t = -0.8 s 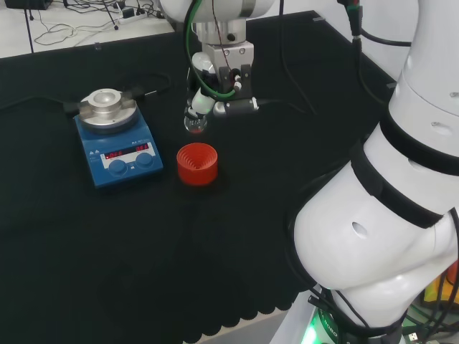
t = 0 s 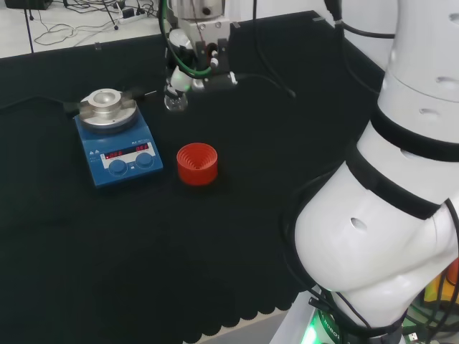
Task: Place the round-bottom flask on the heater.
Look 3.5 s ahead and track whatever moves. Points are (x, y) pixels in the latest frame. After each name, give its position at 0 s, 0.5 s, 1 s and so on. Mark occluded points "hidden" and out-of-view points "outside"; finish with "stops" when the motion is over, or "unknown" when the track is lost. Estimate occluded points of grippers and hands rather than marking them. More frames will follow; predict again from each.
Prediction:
round-bottom glass flask: (178, 92) (156, 84) (134, 77) (115, 81) (105, 81) (102, 82) (102, 82) (104, 86)
robot's hand: (179, 87) (155, 72) (134, 72) (113, 75) (104, 74) (101, 76) (100, 75) (103, 81)

